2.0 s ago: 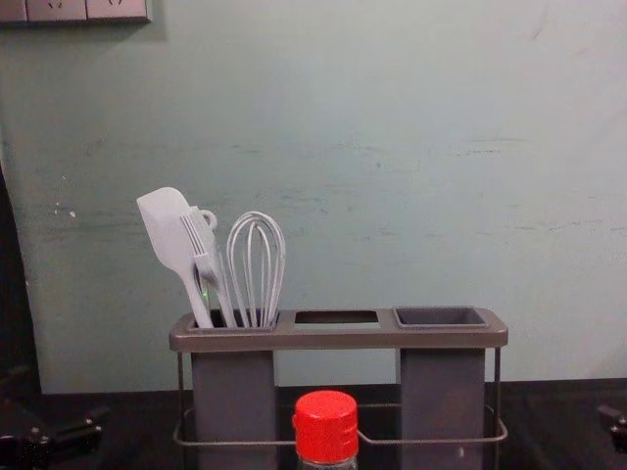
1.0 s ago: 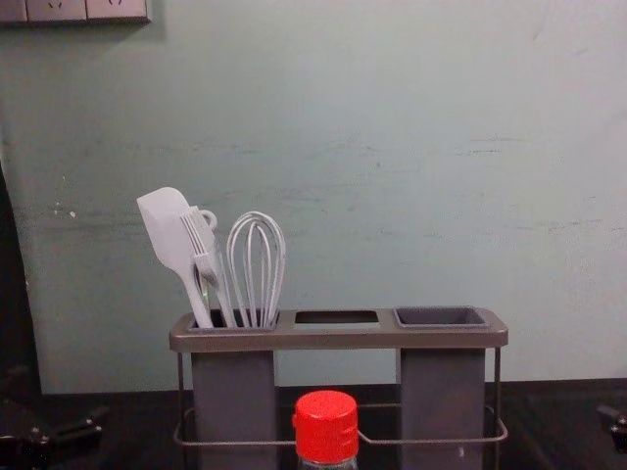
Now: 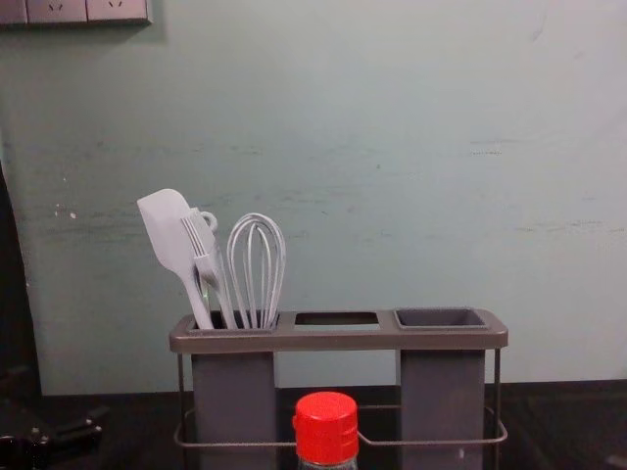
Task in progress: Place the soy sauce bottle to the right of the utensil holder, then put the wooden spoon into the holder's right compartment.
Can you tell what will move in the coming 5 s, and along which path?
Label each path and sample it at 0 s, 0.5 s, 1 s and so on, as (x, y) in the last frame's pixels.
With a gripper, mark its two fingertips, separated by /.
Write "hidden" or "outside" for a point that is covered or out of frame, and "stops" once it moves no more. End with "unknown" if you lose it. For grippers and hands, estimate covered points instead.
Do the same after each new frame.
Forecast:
soy sauce bottle with red cap: (326, 433) (326, 433) (326, 433) (326, 433) (326, 433) (328, 428) (367, 408) (487, 394) hidden (599, 383) (564, 383)
right gripper: (609, 463)/(625, 426) (463, 468)/(539, 465) (373, 468)/(463, 436) (285, 468)/(378, 405) (261, 460)/(348, 397) (271, 436)/(336, 391) (318, 381)/(380, 354) (441, 340)/(482, 311) outside (577, 299)/(617, 292) (538, 300)/(580, 294)

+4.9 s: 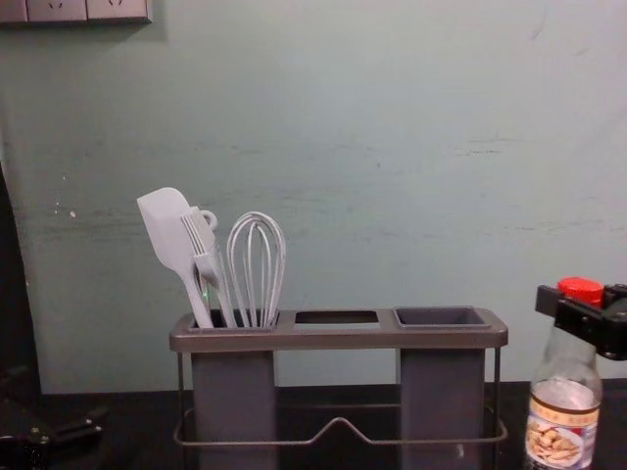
soy sauce bottle with red cap: (568, 382) (550, 386) (542, 389) (534, 392) stops
right gripper: (542, 299)/(584, 293) (524, 304)/(566, 298) (518, 300)/(566, 292) (518, 265)/(589, 246) (526, 233)/(607, 204) (472, 311)/(556, 269) (417, 449)/(503, 389) stops

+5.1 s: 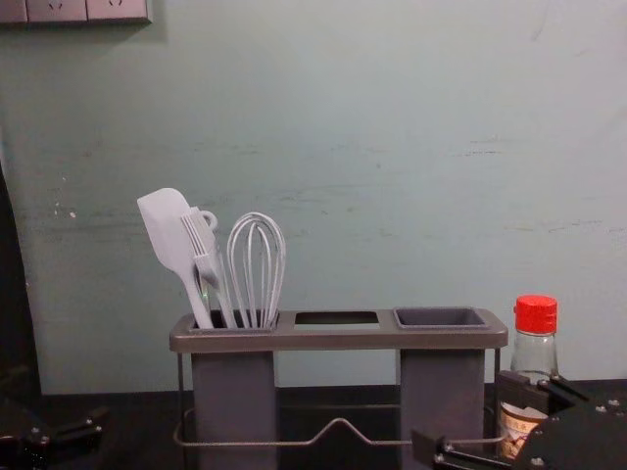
right gripper: (416, 446)/(501, 385) (425, 468)/(514, 416) (460, 468)/(544, 468) outside outside outside outside outside outside outside (485, 468)/(576, 452)

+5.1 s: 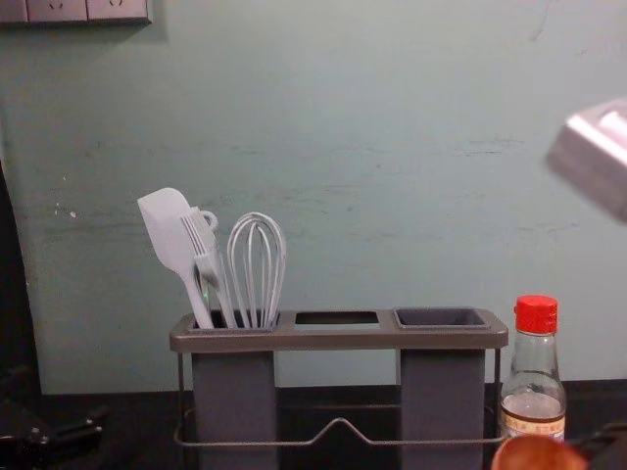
wooden spoon: (540, 456) (565, 345) (584, 257) (582, 257) (568, 245) (507, 187) (447, 129) (438, 151) (429, 172) (428, 202) (430, 234)
right gripper: (485, 468)/(576, 452) (499, 361)/(598, 307) (509, 274)/(615, 190) (505, 272)/(612, 191) (490, 253)/(595, 175) (433, 164)/(526, 95) (376, 75)/(457, 16) (377, 93)/(457, 44) (378, 111)/(458, 72) (381, 141)/(460, 105) (383, 174)/(463, 138)

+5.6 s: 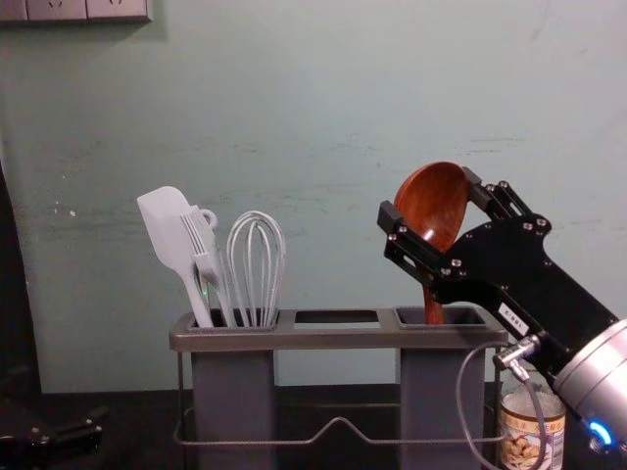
wooden spoon: (432, 272) (441, 292) (433, 307) (413, 313) stops
right gripper: (387, 214)/(465, 179) (384, 217)/(468, 179) (385, 193)/(475, 151) (435, 134)/(530, 85) (547, 127)/(611, 71) (612, 162)/(625, 108) outside outside outside outside outside

